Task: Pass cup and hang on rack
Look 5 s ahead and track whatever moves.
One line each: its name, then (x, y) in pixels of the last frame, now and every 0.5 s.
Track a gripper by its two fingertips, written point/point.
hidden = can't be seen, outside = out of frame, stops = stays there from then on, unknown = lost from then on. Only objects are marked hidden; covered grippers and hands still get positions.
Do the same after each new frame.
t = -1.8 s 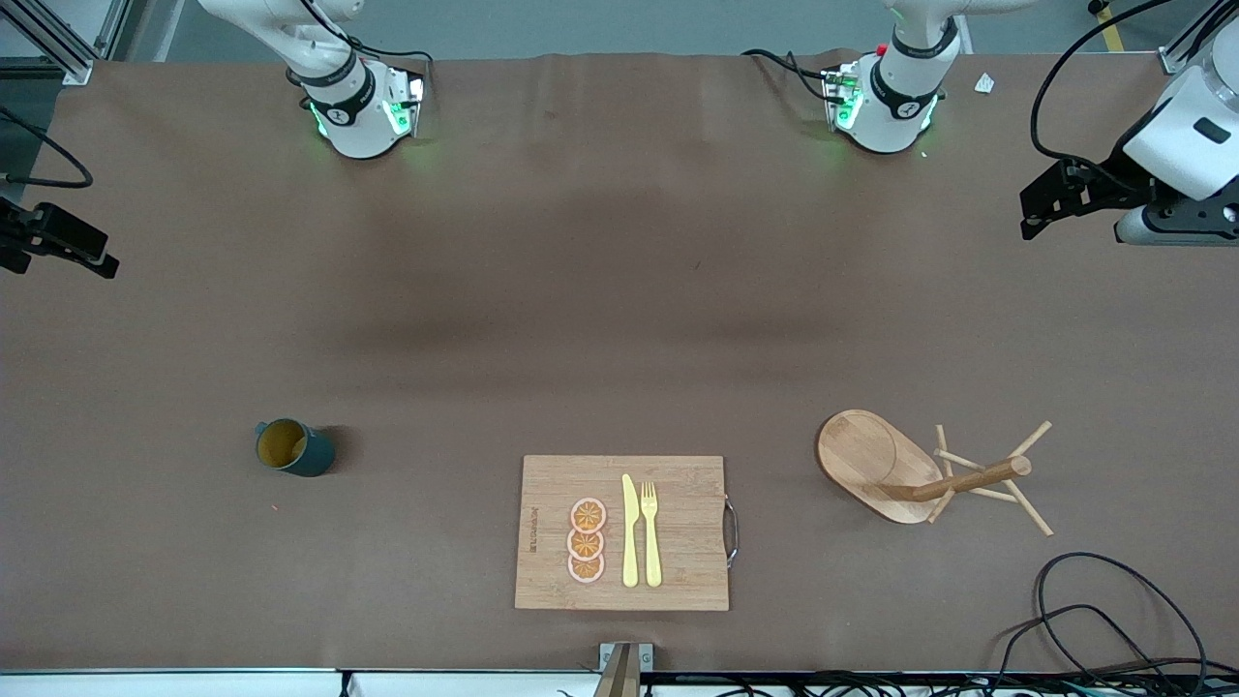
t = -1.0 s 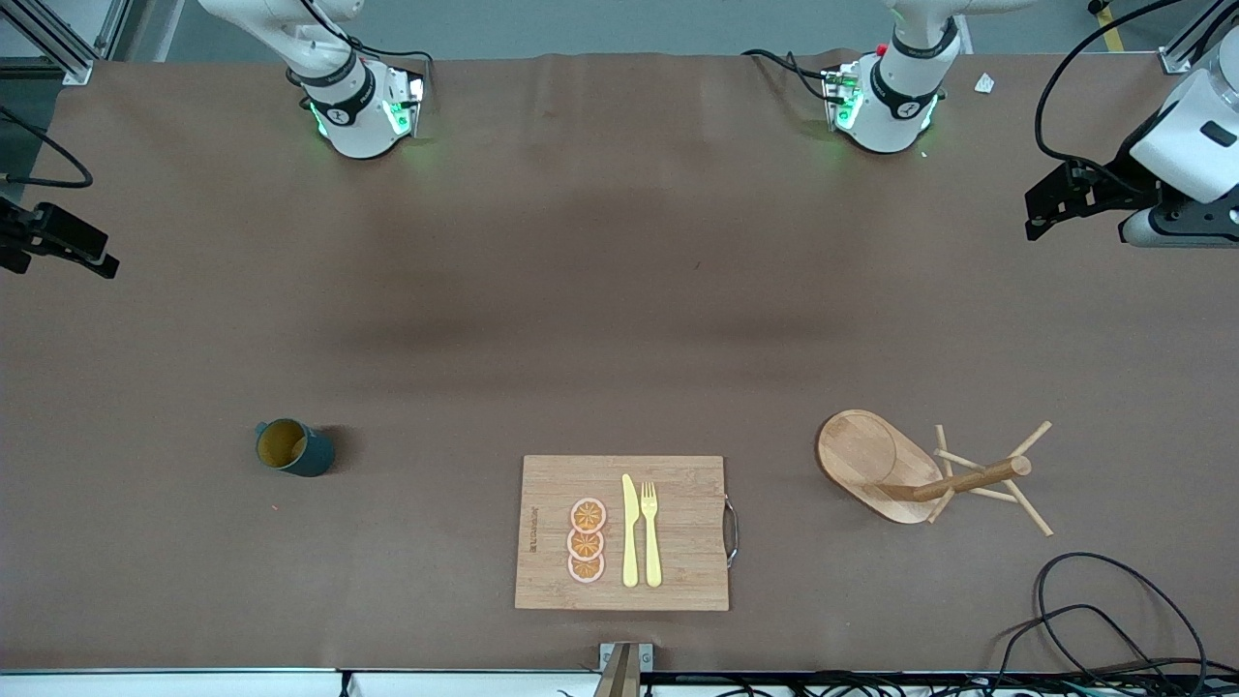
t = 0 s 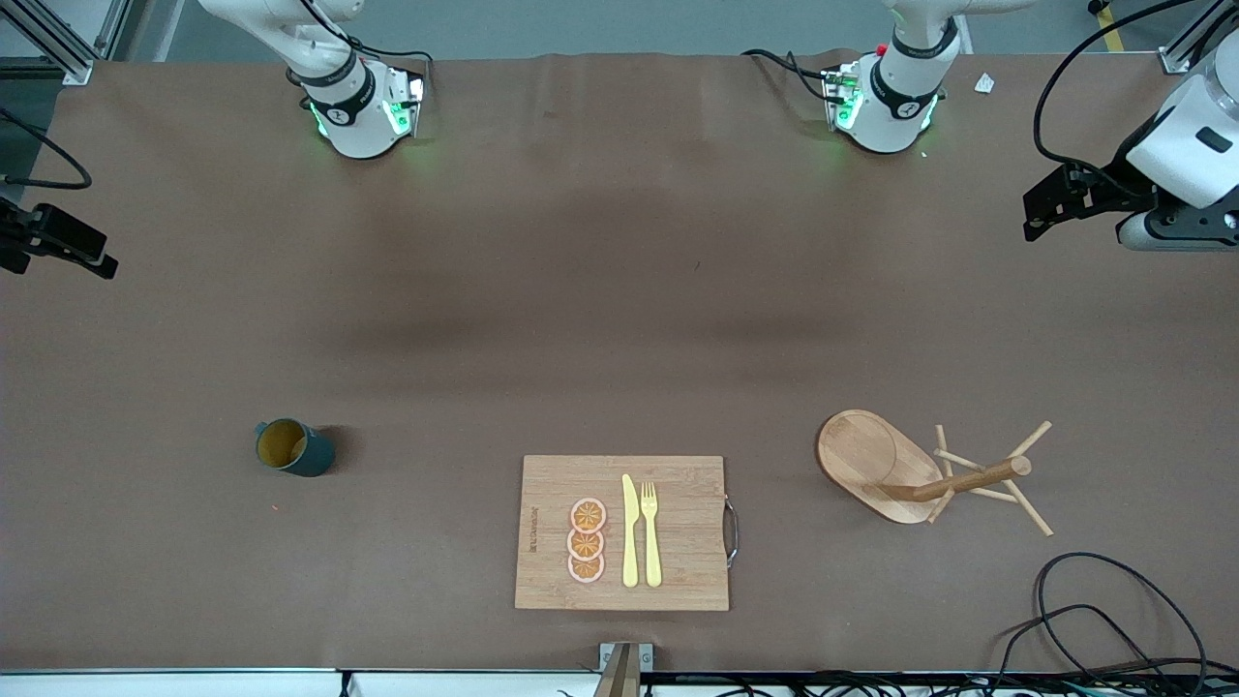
dark teal cup: (294, 447) (294, 447) (294, 447) (296, 448) (298, 453) (298, 459) (429, 424) (568, 384) (681, 352) (691, 348) (691, 348)
robot's left gripper: (1030, 235)/(1114, 237) (1026, 240)/(1110, 242) (1015, 246)/(1098, 249) (1008, 263)/(1088, 266) (1009, 265)/(1090, 267) (1008, 265)/(1089, 268) (994, 264)/(1075, 270) (968, 273)/(1048, 281) (949, 281)/(1026, 282) (931, 282)/(1006, 272) (877, 279)/(949, 263)
robot's right gripper: (30, 266)/(111, 271) (140, 355)/(214, 352) (227, 424)/(288, 423) (272, 443)/(326, 445) (303, 443)/(320, 444) (308, 455)/(311, 455) (420, 427)/(423, 427) (596, 368)/(599, 368) (693, 342)/(696, 342) (696, 339)/(708, 339) (654, 347)/(703, 346)

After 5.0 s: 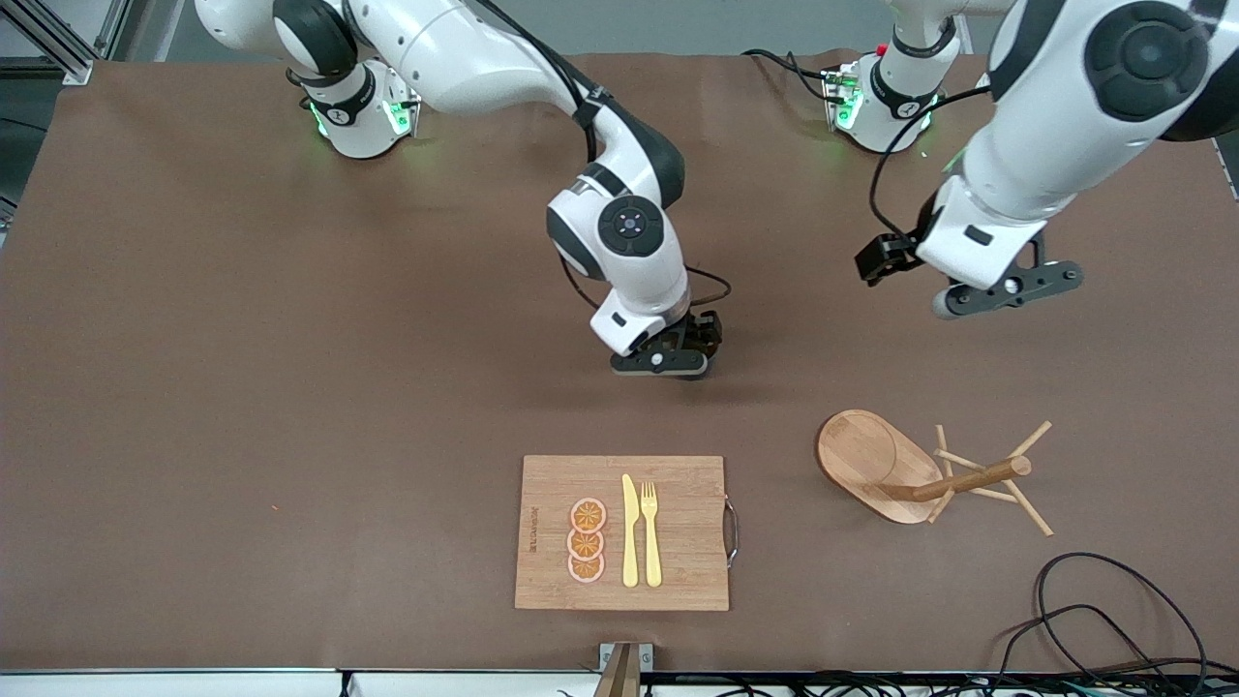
robot's left gripper: (871, 279)/(942, 263) (771, 287)/(834, 258) (693, 304)/(744, 270) (642, 299)/(686, 265) (638, 314)/(676, 279) (643, 326)/(677, 295) (644, 337)/(672, 311) (649, 342)/(674, 318) (657, 342)/(676, 322) (667, 339)/(675, 330) (658, 334)/(666, 326)
robot's right gripper: (649, 350)/(701, 348) (471, 431)/(536, 428) (277, 459)/(344, 466) (132, 413)/(204, 419) (29, 317)/(111, 324) (27, 297)/(109, 305) stops

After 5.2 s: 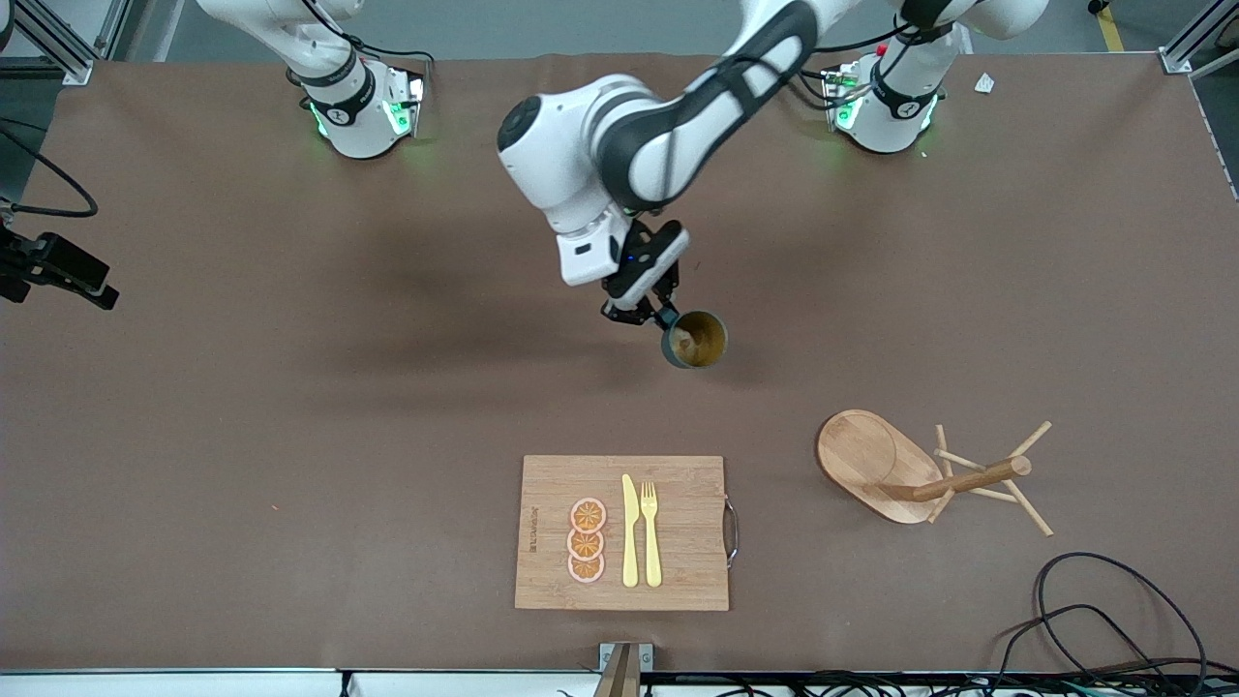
dark teal cup: (693, 341) (740, 361) (787, 382) (833, 405) (874, 431) (907, 446) (925, 447) (937, 448) (946, 451) (938, 465) (937, 462)
robot's left gripper: (663, 325)/(672, 315) (701, 320)/(709, 307) (771, 363)/(776, 349) (857, 401)/(859, 386) (897, 429)/(898, 414) (934, 442)/(934, 428) (954, 442)/(954, 428) (969, 444)/(968, 430) (977, 447)/(976, 433) (975, 454)/(972, 427) (992, 467)/(985, 406)

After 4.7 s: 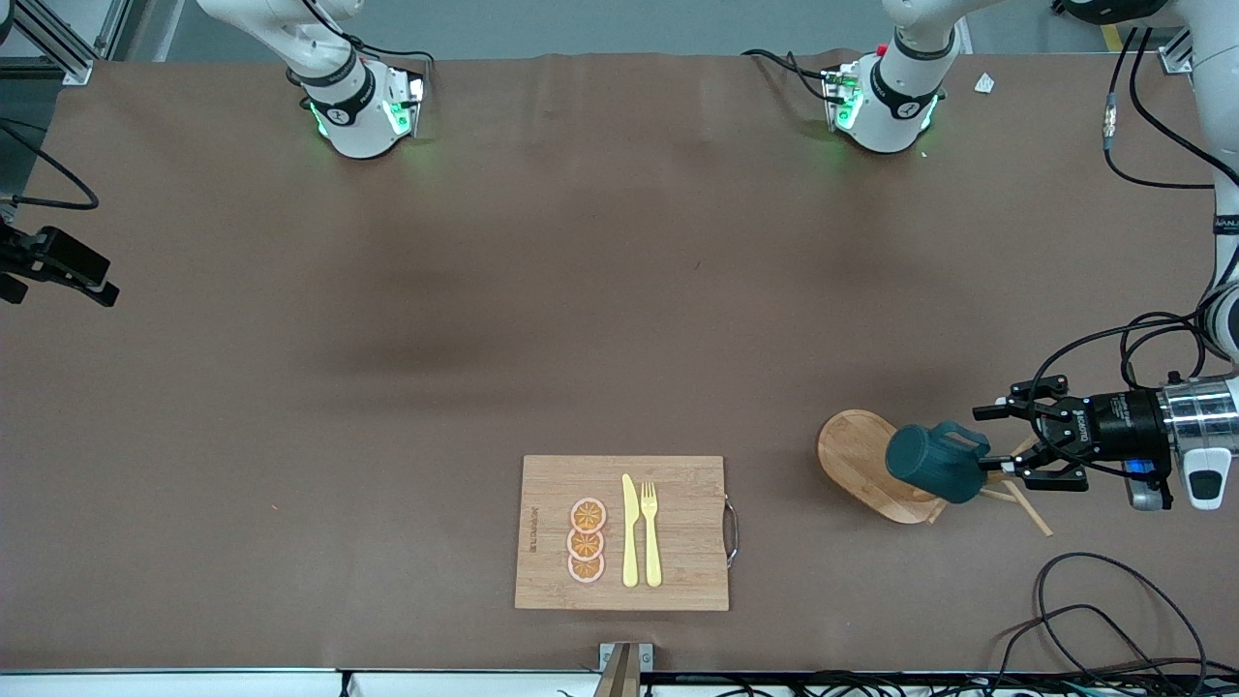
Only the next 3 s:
robot's left gripper: (979, 463)/(975, 418) (982, 445)/(983, 388) (946, 355)/(994, 318) (965, 306)/(1043, 289) (1030, 252)/(1118, 246) (1036, 231)/(1119, 225) (1038, 237)/(1121, 232)
robot's right gripper: (25, 296)/(110, 299) (24, 296)/(109, 299) (24, 296)/(109, 299) (29, 278)/(114, 281) (24, 271)/(110, 274) stops

